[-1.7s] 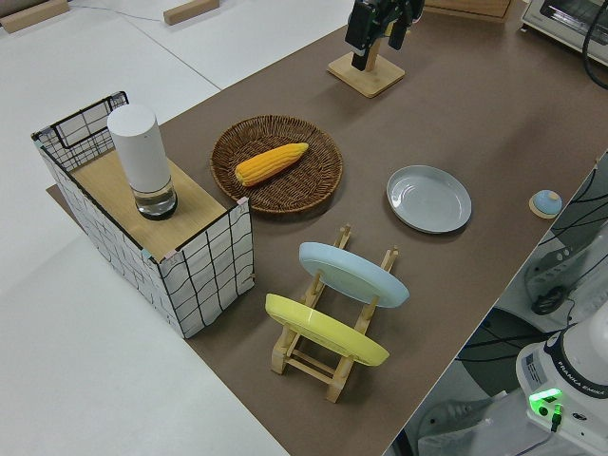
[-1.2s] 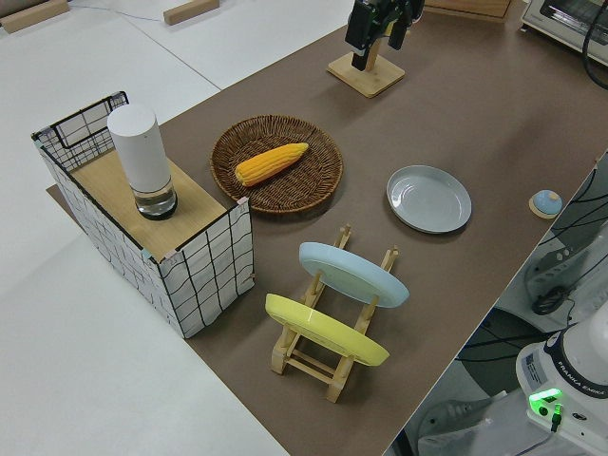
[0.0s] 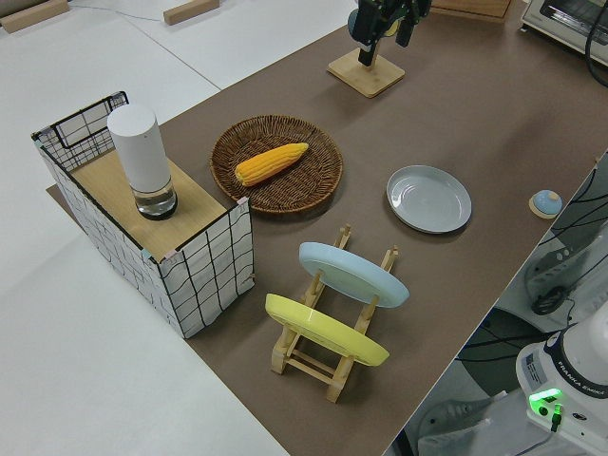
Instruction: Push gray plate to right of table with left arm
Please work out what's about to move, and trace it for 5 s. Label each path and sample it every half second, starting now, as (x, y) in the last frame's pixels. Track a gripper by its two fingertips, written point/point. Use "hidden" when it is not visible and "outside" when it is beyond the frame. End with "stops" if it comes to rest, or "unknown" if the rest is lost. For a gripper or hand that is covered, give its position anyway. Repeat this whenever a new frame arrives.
gray plate: (429, 199) (429, 199) (429, 199) (429, 199) (429, 199) (429, 199) (429, 199) (430, 198) (434, 194) (446, 184) (460, 172)
black robot gripper: (366, 64)/(402, 45) (368, 118)/(400, 96) (369, 172)/(399, 148) (384, 200)/(411, 175) (400, 224)/(426, 199) (403, 226)/(427, 203) (405, 225)/(426, 204) (407, 223)/(425, 204) (411, 220)/(429, 200) (425, 209)/(442, 189) (440, 197)/(456, 178)

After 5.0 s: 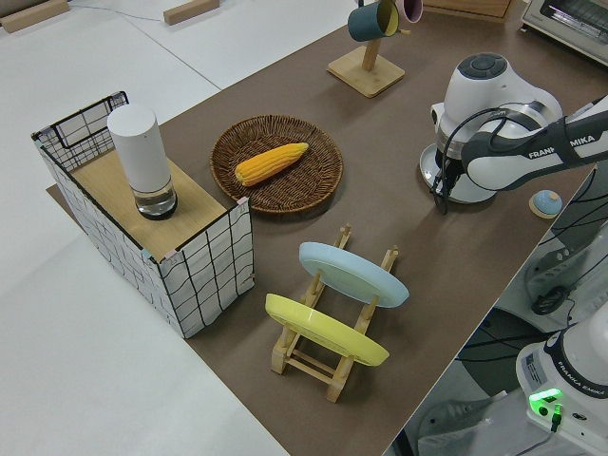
gray plate: (460, 172) (477, 159) (495, 145) (504, 132) (509, 120) (513, 110) stops
black robot gripper: (440, 197)/(456, 178) (461, 183)/(476, 165) (482, 169)/(496, 152) (493, 156)/(506, 139) (497, 142)/(510, 126) (497, 131)/(510, 114) (482, 124)/(497, 105) (467, 117)/(483, 96) (439, 99)/(459, 77) (400, 72)/(427, 48) (387, 54)/(416, 30)

